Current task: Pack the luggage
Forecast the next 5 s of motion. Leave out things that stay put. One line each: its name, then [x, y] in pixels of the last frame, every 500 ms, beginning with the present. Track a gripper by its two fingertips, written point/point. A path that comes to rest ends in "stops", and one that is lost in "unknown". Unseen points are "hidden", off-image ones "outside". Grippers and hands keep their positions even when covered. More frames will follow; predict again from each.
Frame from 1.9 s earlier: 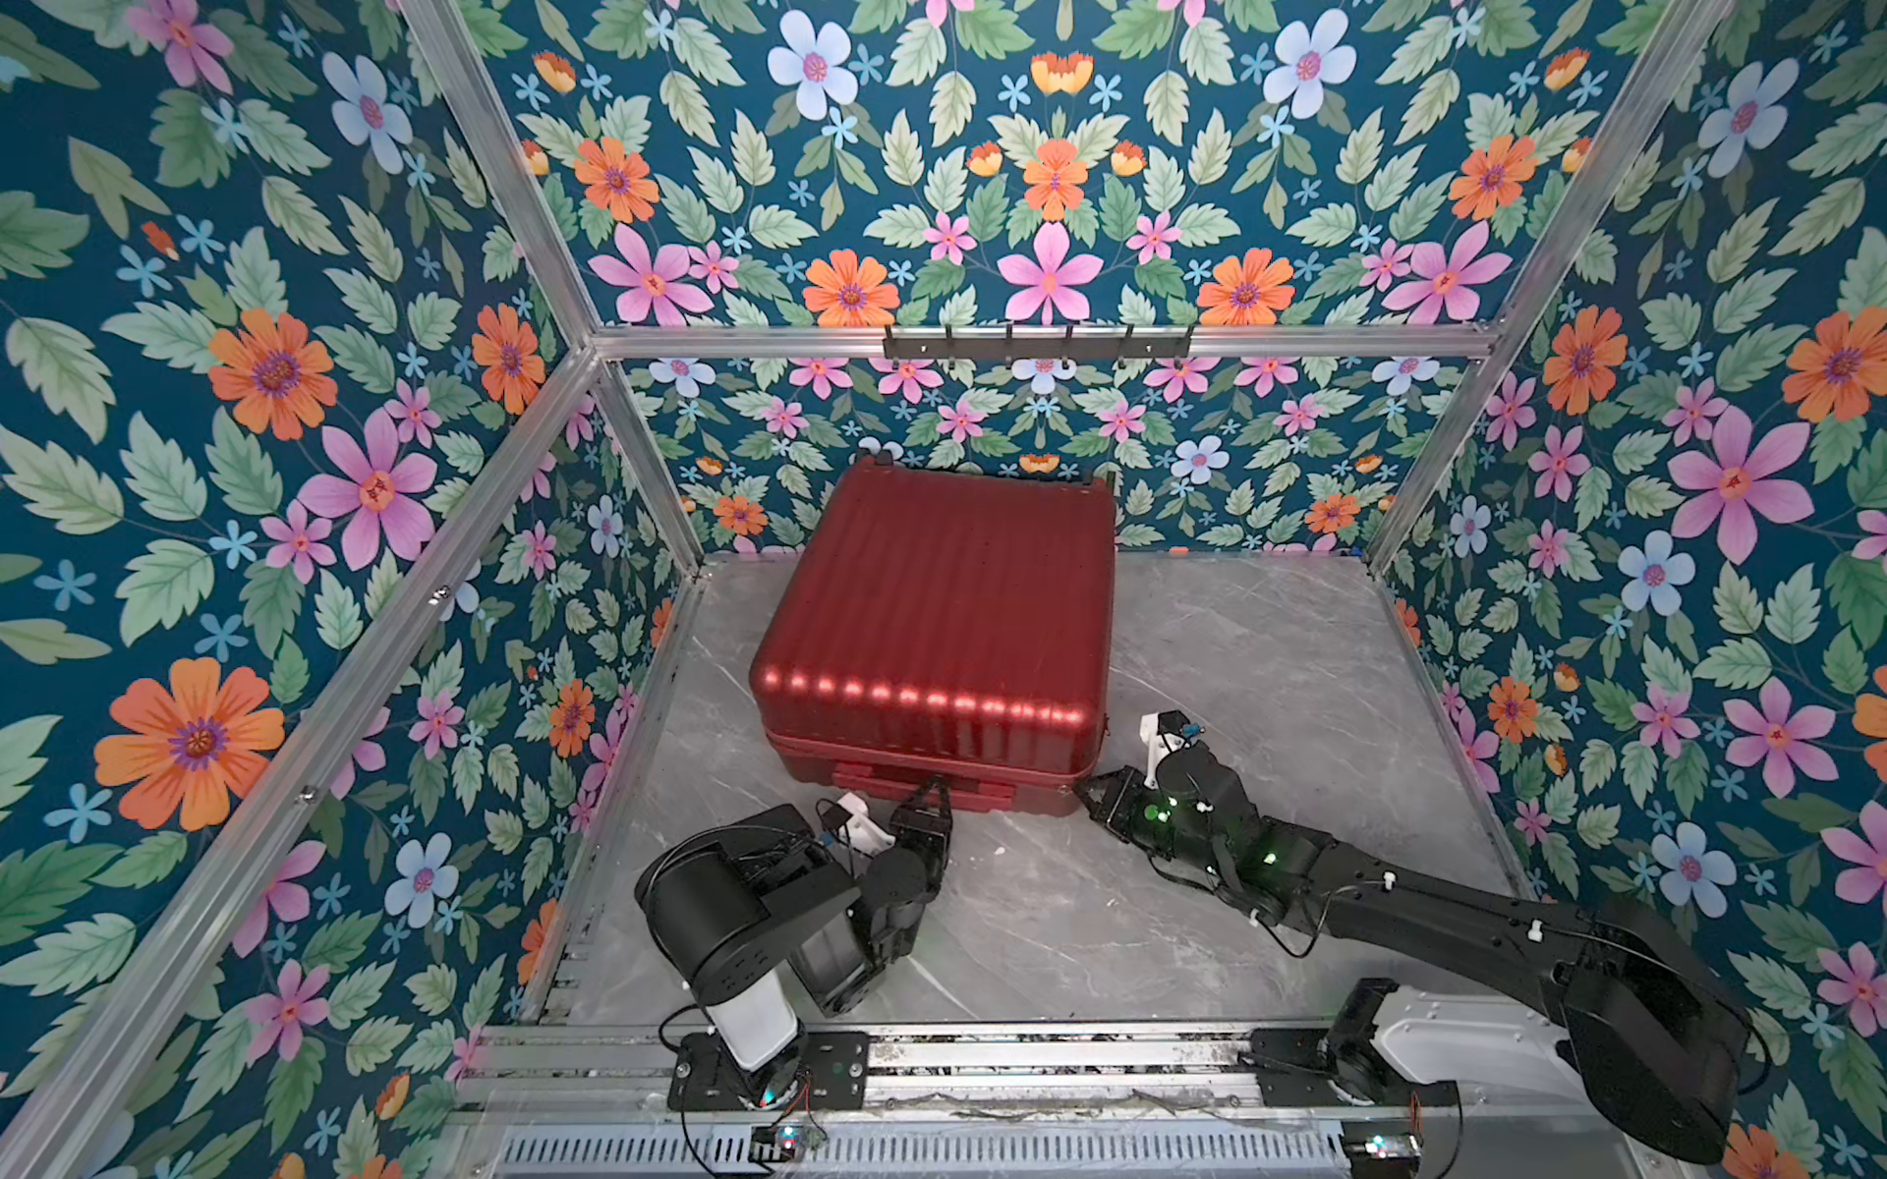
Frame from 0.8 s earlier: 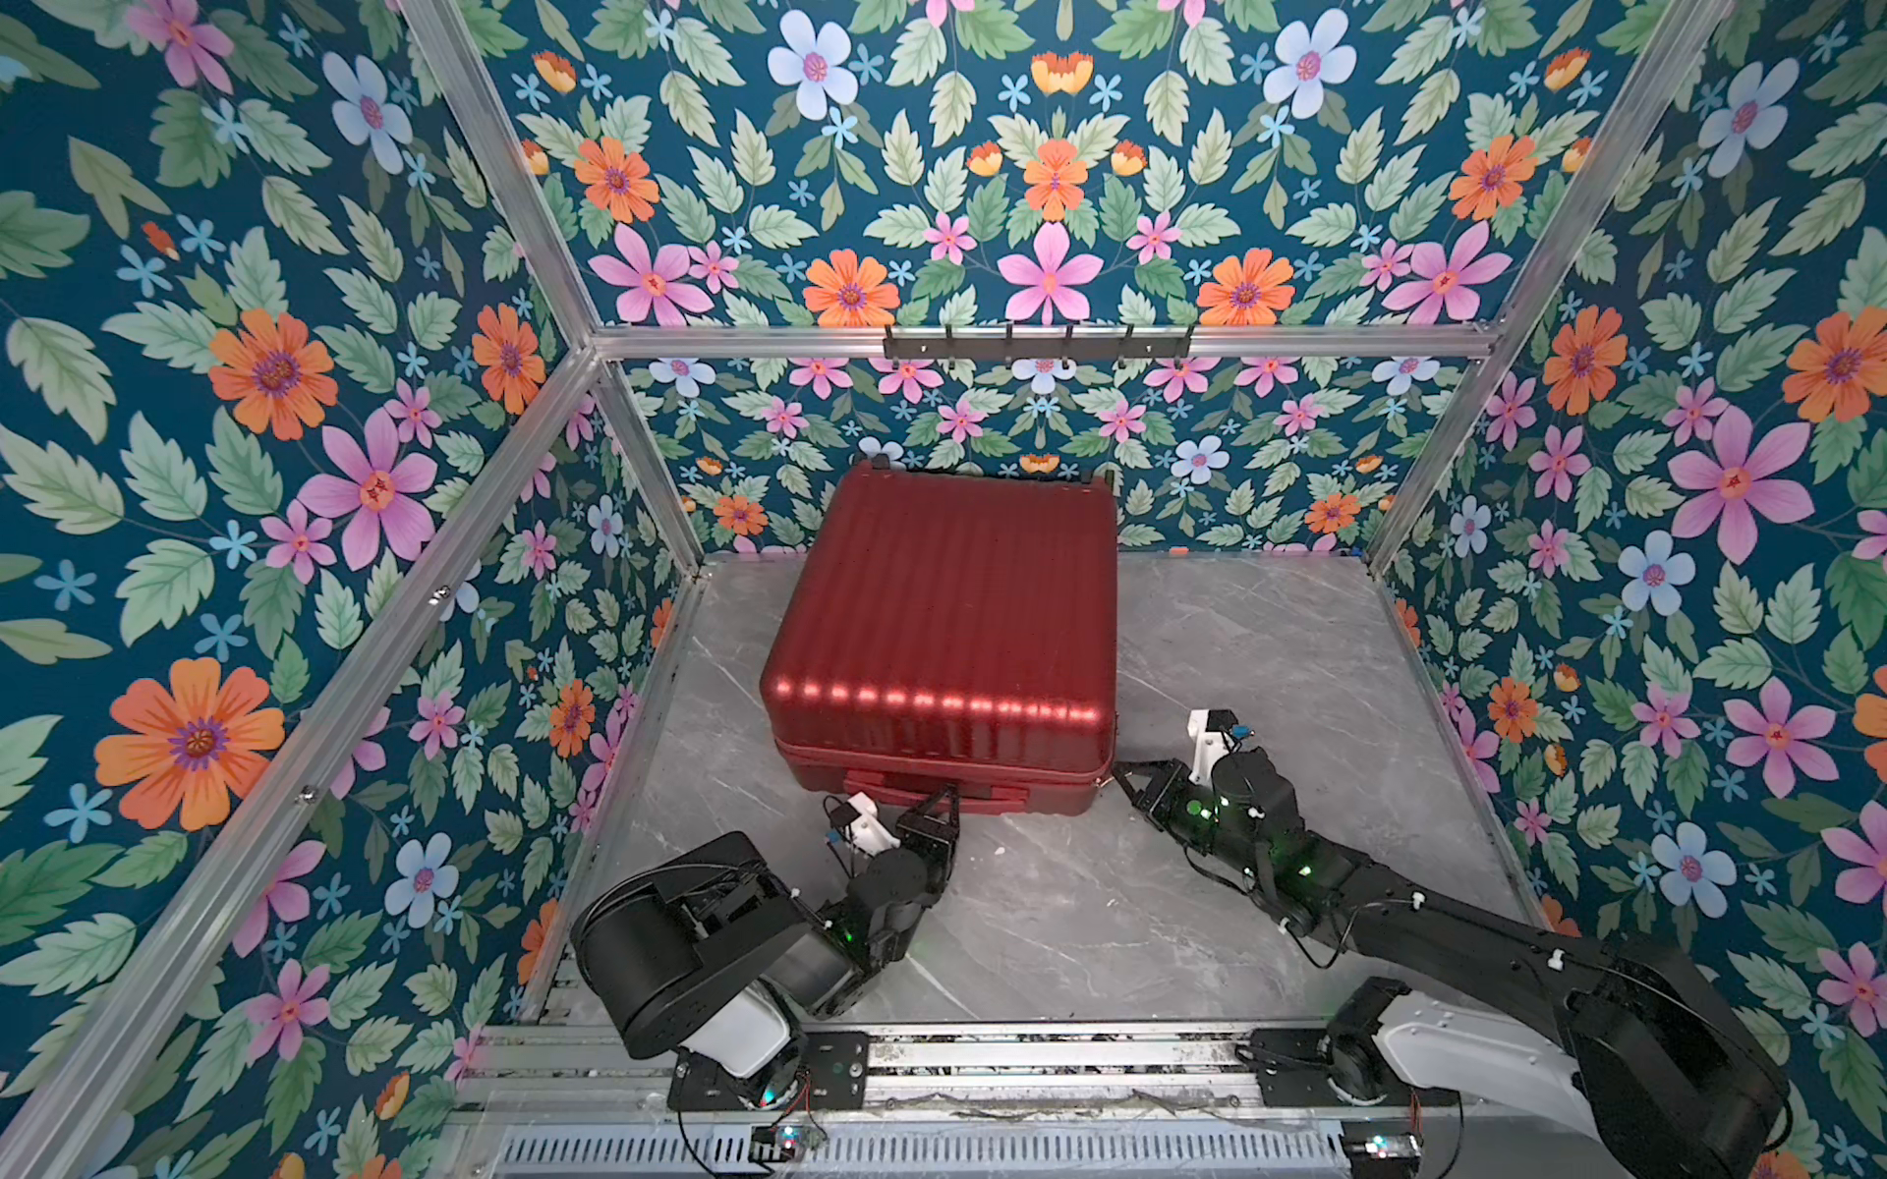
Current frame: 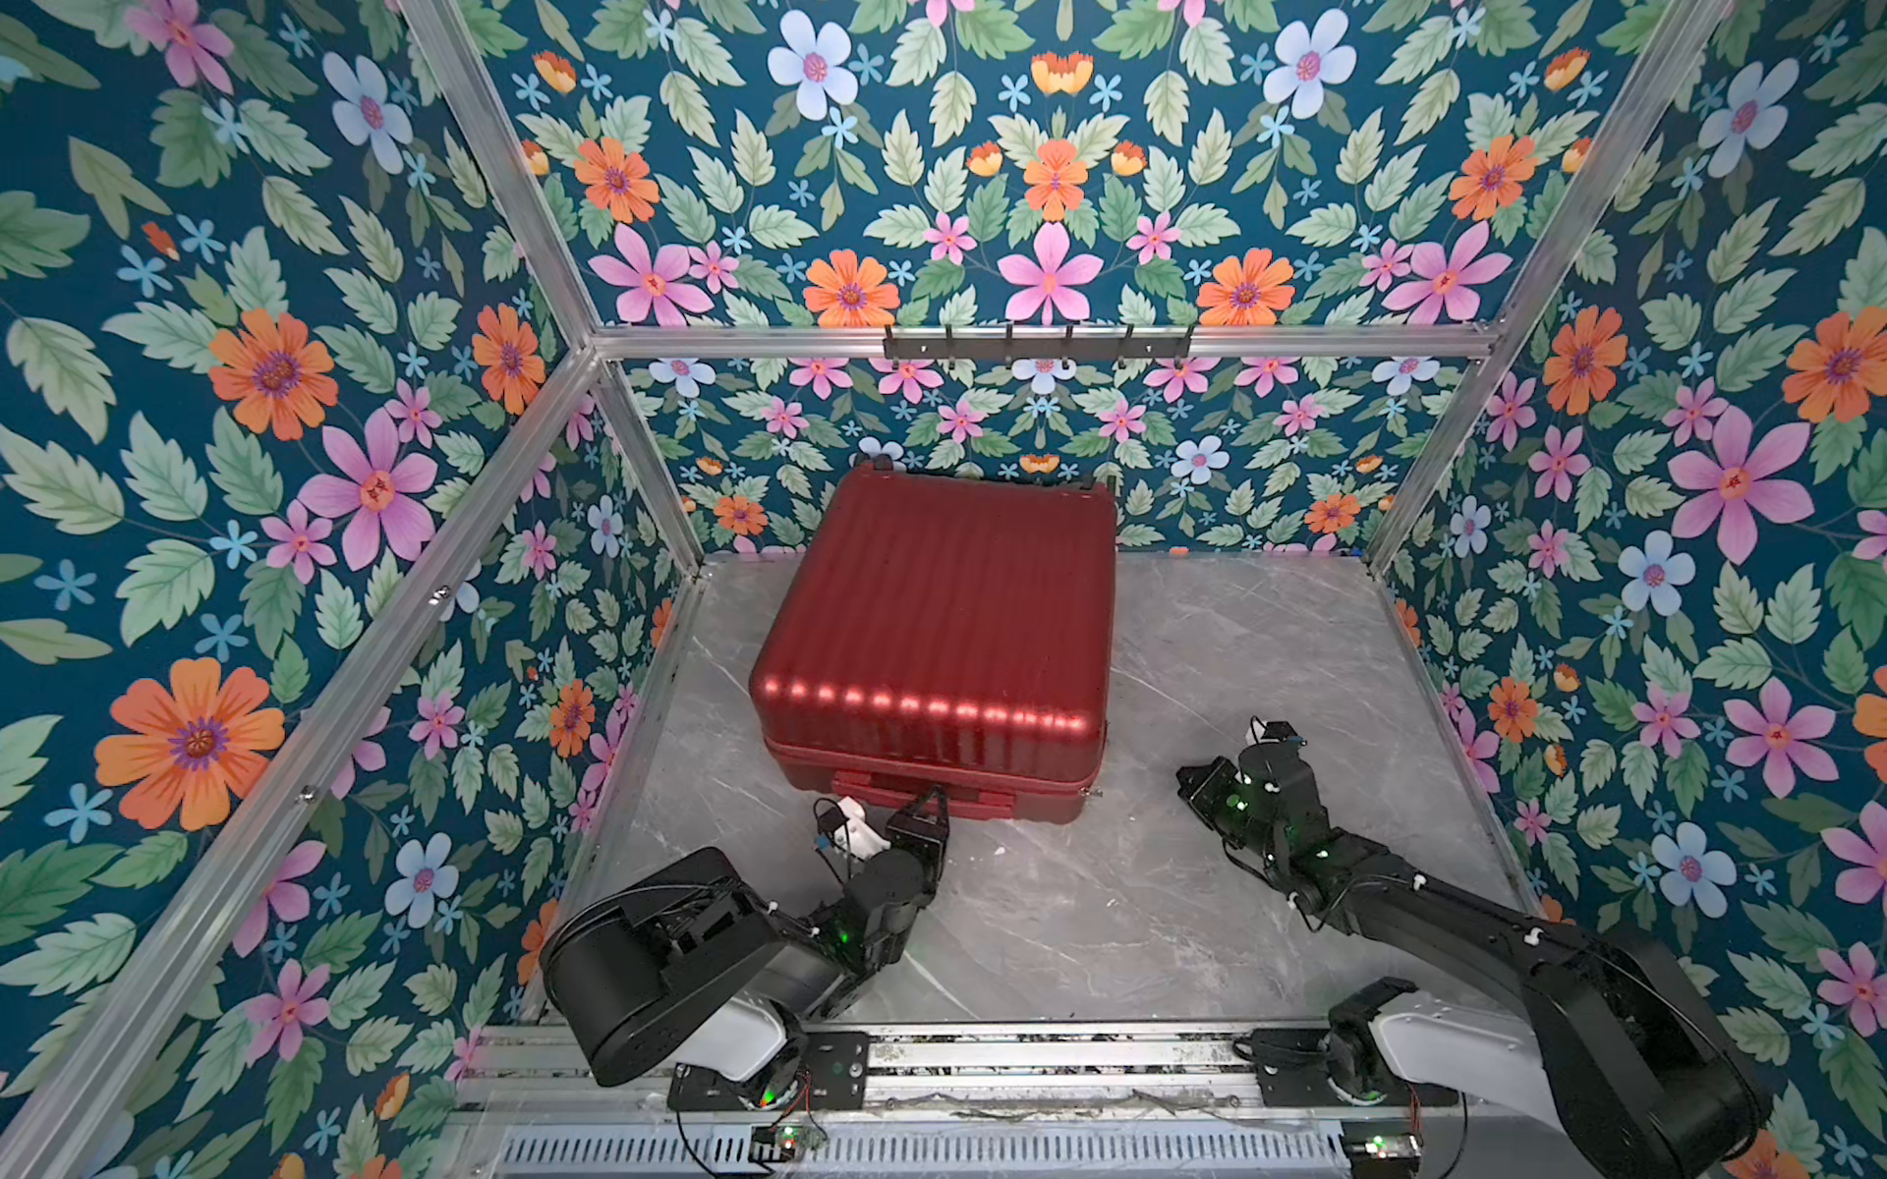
robot's right gripper: [1178, 774]/[1179, 775] [1119, 778]/[1136, 780] [1105, 822]/[1127, 804] [1077, 800]/[1094, 782] [1075, 795]/[1084, 786] [1071, 792]/[1072, 791] [1075, 786]/[1076, 785] [1099, 768]/[1100, 768] stops

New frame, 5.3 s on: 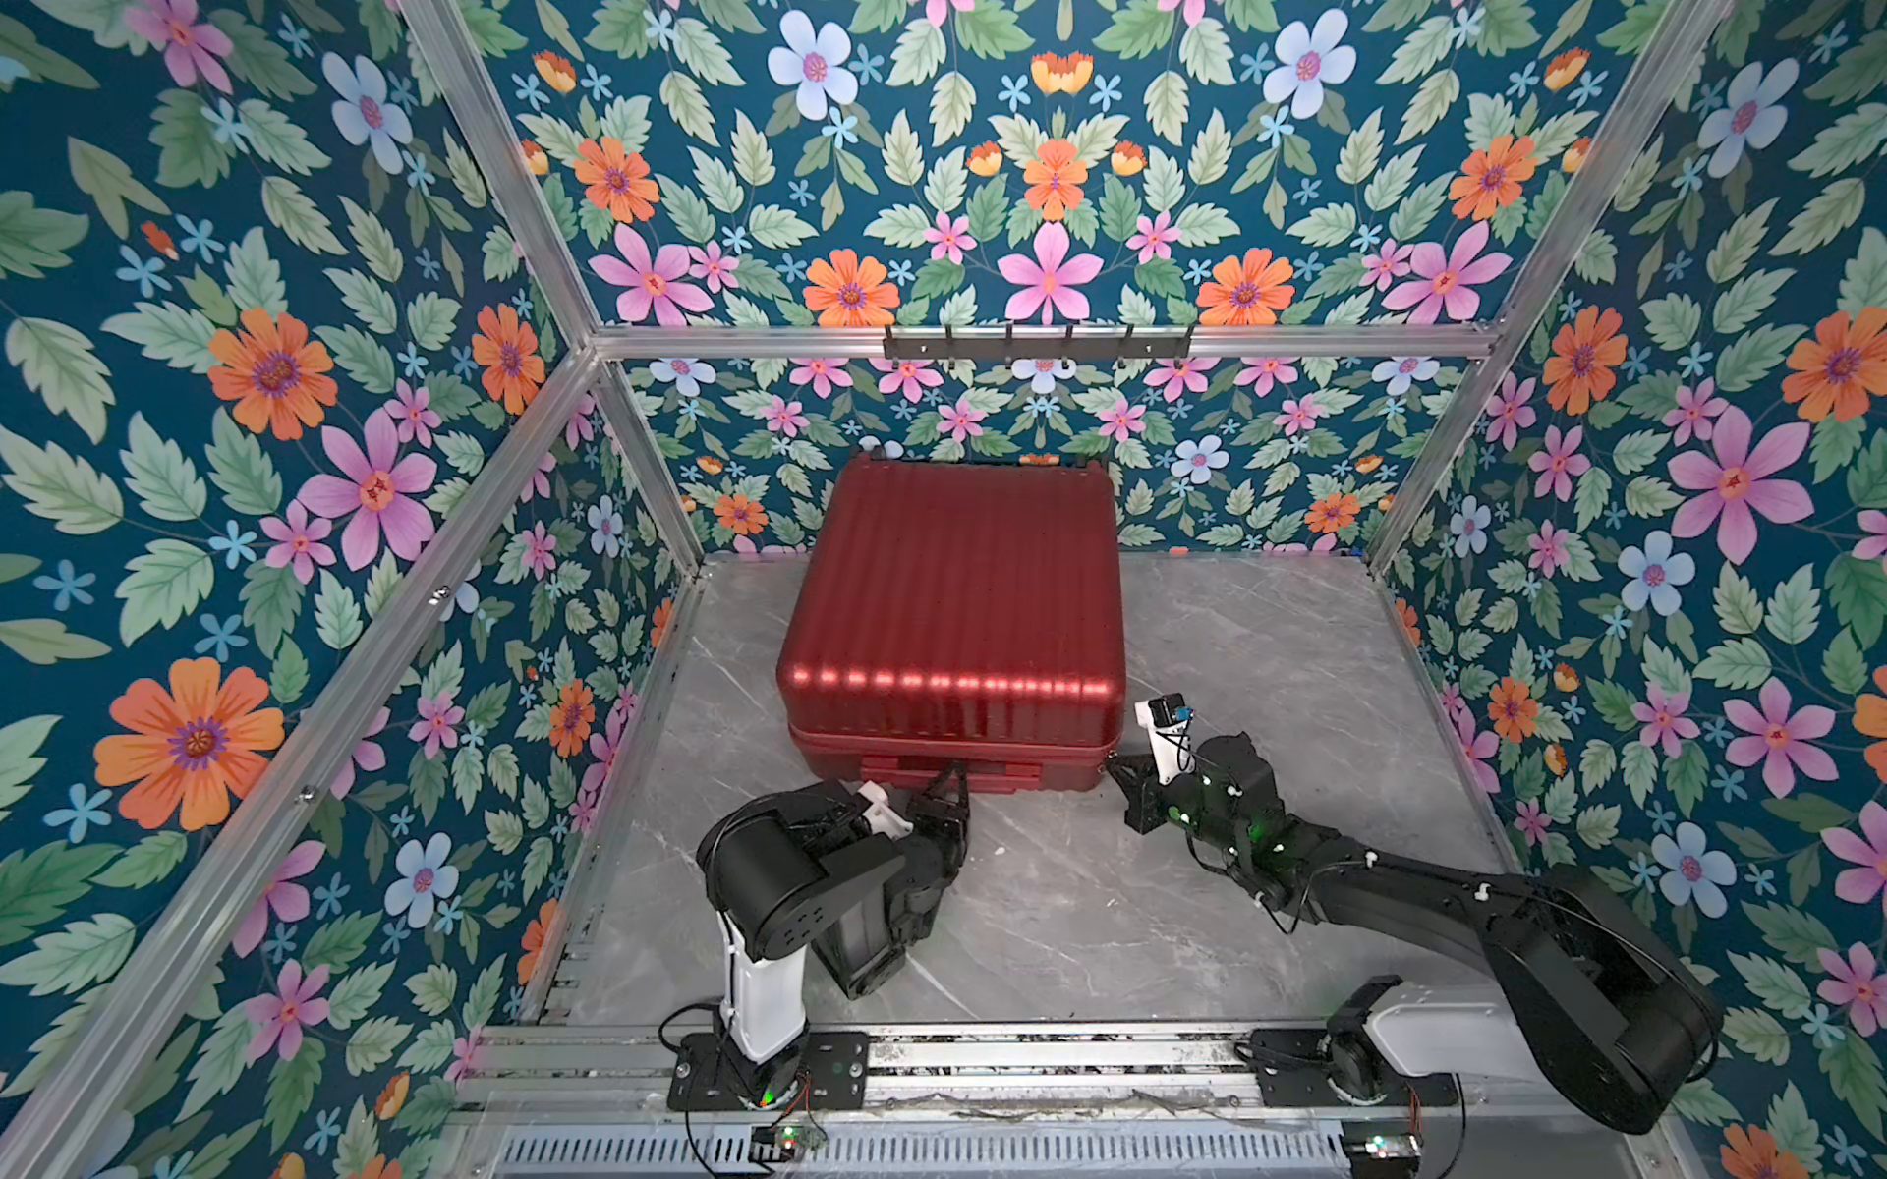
red hard-shell suitcase: [955, 622] [955, 622] [953, 624] [948, 625] [936, 629] [940, 626] [943, 625] [943, 625] [943, 625] [948, 625] [1000, 628]
robot's left gripper: [954, 774]/[954, 767] [950, 785]/[950, 774] [949, 788]/[950, 778] [956, 792]/[957, 781] [940, 790]/[940, 779] [948, 788]/[973, 755] [904, 687]/[987, 681] [640, 566]/[729, 524] [669, 607]/[699, 556] [773, 586]/[803, 549] [861, 549]/[906, 531]
robot's right gripper: [1107, 762]/[1108, 761] [1110, 759]/[1111, 759] [1119, 752]/[1121, 752] [1124, 733]/[1126, 733] [1150, 689]/[1152, 689] [1143, 677]/[1175, 671] [1200, 653]/[1256, 654] [1231, 615]/[1301, 619] [1157, 591]/[1208, 605] [1088, 574]/[1132, 590] [1116, 599]/[1165, 609]

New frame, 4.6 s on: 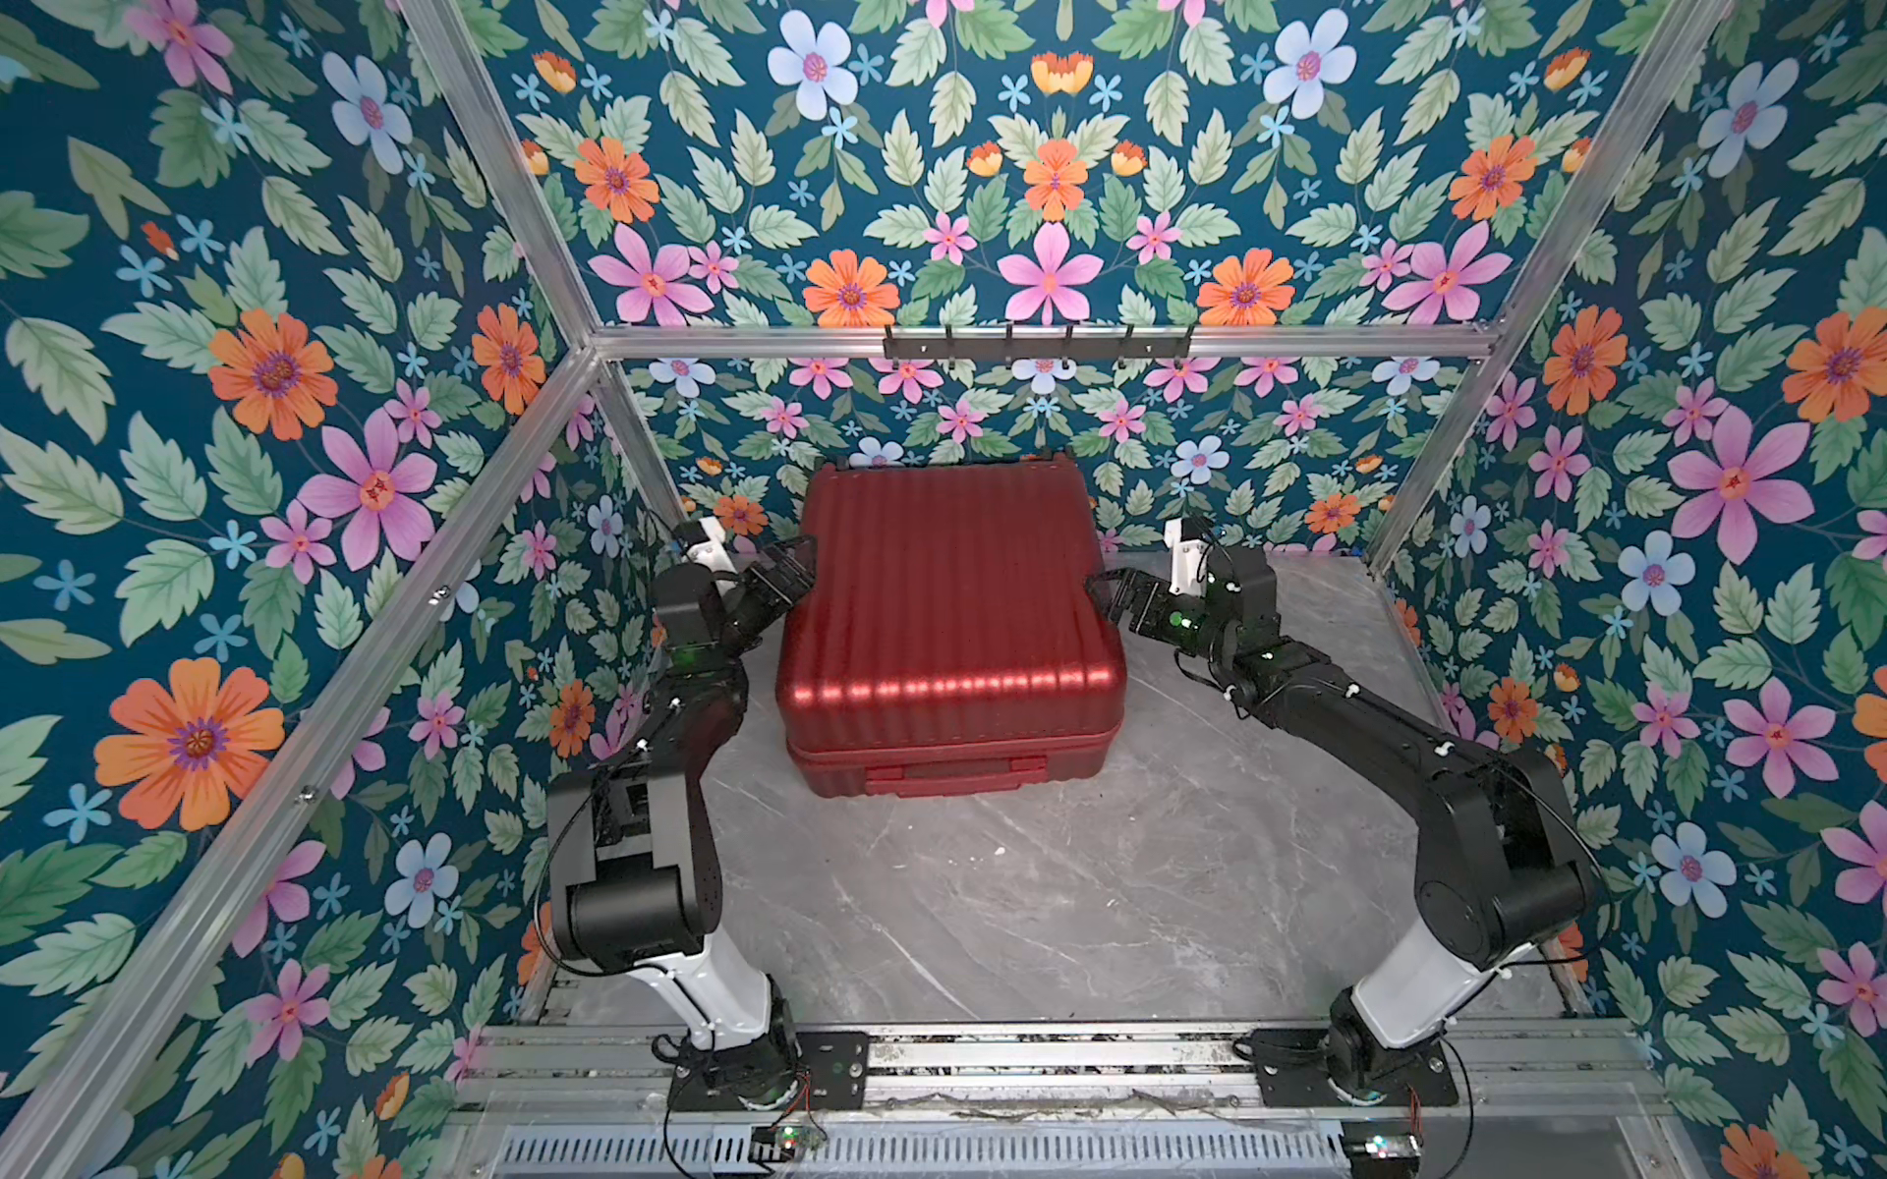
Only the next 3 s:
red hard-shell suitcase: [949, 625] [1019, 629] [1045, 631] stops
robot's left gripper: [787, 570]/[822, 538] [884, 548]/[931, 532] [817, 559]/[875, 534] [722, 690]/[798, 666] [708, 717]/[782, 691] [723, 730]/[796, 711] [727, 724]/[800, 707]
robot's right gripper: [1089, 580]/[1133, 595] [1137, 608]/[1187, 618] [1227, 577]/[1287, 586] [1282, 684]/[1362, 694] [1275, 724]/[1352, 735] stops

